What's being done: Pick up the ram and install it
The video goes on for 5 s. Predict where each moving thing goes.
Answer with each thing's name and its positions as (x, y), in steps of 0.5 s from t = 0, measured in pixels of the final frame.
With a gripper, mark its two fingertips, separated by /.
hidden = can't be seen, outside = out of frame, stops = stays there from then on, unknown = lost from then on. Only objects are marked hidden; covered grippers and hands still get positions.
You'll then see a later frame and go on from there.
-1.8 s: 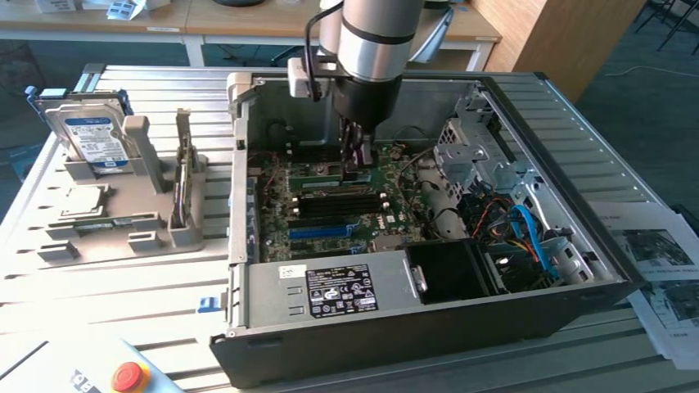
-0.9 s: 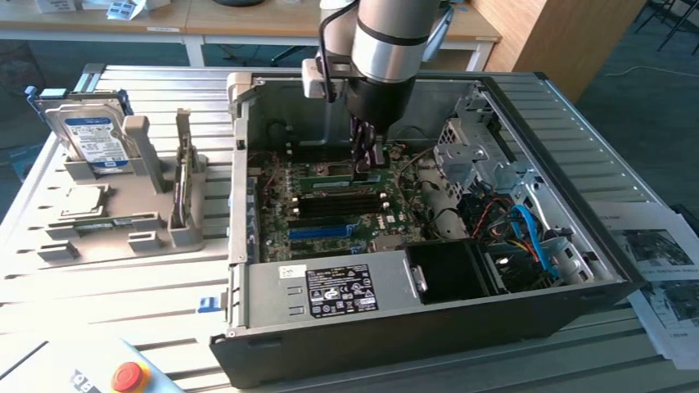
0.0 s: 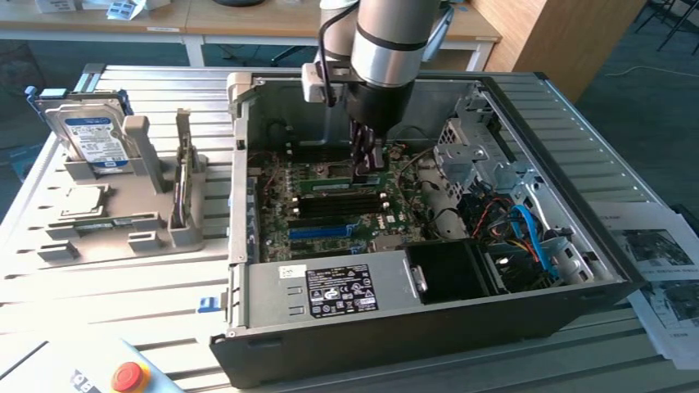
green RAM stick: (340, 183) (339, 186) (339, 188) (340, 189) (341, 189) (341, 190) (340, 192) stops
gripper: (357, 179)/(358, 179) (357, 181)/(357, 182) (357, 182)/(357, 183) (359, 182)/(359, 183) (359, 183)/(359, 183) (359, 185)/(359, 185) (358, 187)/(358, 188) (358, 190)/(358, 191) stops

